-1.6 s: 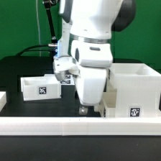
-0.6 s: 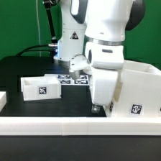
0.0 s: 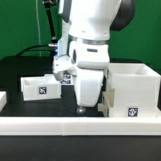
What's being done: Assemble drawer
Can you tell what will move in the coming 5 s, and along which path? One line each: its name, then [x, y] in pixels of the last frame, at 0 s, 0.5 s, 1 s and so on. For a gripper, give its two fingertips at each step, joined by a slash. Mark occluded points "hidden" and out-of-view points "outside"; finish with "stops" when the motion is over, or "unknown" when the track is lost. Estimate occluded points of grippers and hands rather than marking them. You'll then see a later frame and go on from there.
gripper: [81, 112]/[78, 99] [53, 101]/[53, 91] [51, 92]/[52, 84] [36, 77]/[43, 75] [36, 79]/[43, 76] [35, 76]/[50, 77] [30, 74]/[49, 75] [37, 73]/[59, 72] [39, 75]/[61, 73] [40, 79]/[62, 77] [42, 86]/[63, 84]

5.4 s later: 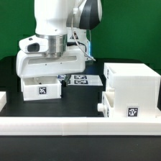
white drawer with knob: [41, 88] [41, 88] [38, 89] [45, 82] [50, 74] [53, 74] [60, 76] [63, 78] [65, 81] [69, 85] [78, 88]
gripper: [41, 90]/[61, 87] [46, 89]/[58, 88] [52, 89]/[53, 89] [52, 88]/[54, 88] [63, 73]/[64, 72] [62, 72]/[63, 72] [58, 73]/[59, 72] [55, 73]/[56, 73] [59, 79]/[59, 78] [63, 82]/[63, 81] [66, 84]/[66, 84]

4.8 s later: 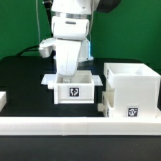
white drawer with knob: [73, 87] [84, 88] [83, 89] [83, 91] [84, 91] [87, 92] [90, 93] [91, 92] [93, 92] [96, 92] [99, 92]
gripper: [66, 84]/[66, 83] [73, 85]/[73, 84] [74, 85]/[74, 84] [74, 87]/[74, 87] [74, 88]/[74, 88] [81, 89]/[81, 88] [80, 90]/[80, 89] [82, 89]/[82, 88] [85, 89]/[85, 88] [84, 89]/[84, 89] [91, 89]/[91, 88]

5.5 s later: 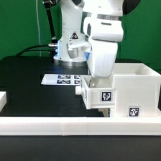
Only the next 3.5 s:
white drawer with knob: [102, 92] [102, 92] [102, 92] [110, 92] [120, 91] [128, 91] stops
gripper: [94, 85]/[93, 81] [84, 67]/[82, 61] [62, 82]/[60, 73] [77, 92]/[75, 81] [96, 91]/[93, 81] [96, 90]/[94, 80] [66, 88]/[67, 78] [69, 80]/[70, 75]

